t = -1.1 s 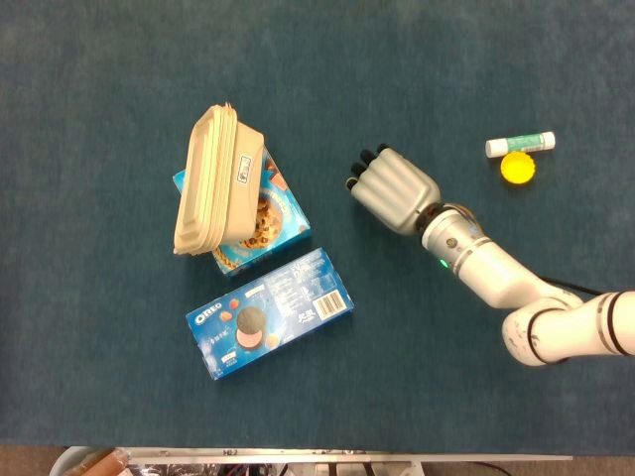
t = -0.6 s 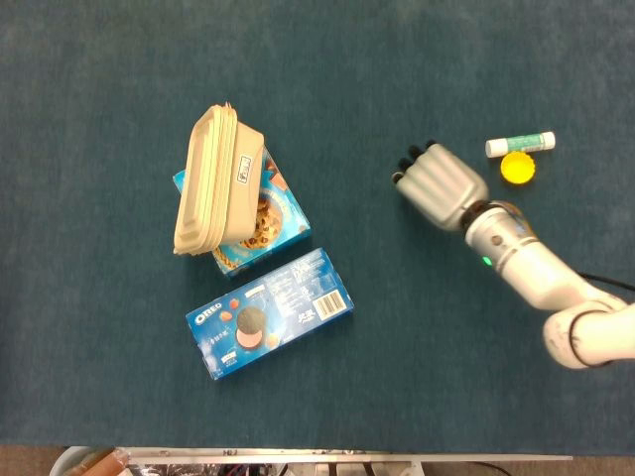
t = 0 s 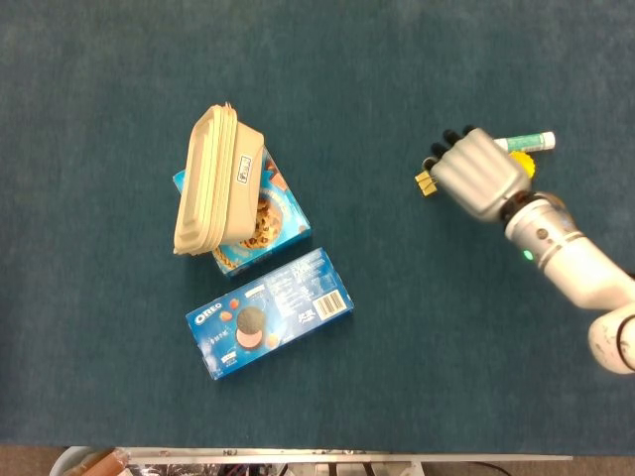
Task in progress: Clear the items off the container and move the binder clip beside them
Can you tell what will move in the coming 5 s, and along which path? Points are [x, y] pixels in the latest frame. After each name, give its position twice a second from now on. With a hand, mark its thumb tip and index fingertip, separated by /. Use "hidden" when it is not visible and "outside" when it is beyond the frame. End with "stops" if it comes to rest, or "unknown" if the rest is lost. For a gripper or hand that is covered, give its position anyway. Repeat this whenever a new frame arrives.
yellow binder clip: [429, 181] hidden [440, 177] hidden hidden [472, 172] [475, 170] hidden [492, 171] stops
silver robot hand: [449, 180]/[431, 168] [443, 191]/[425, 180] [476, 182]/[459, 169] [459, 181]/[441, 168] [456, 180]/[439, 168] [483, 175]/[466, 162] [485, 170]/[468, 156] [484, 170]/[467, 156] [524, 161]/[507, 137] [571, 164]/[556, 123] outside

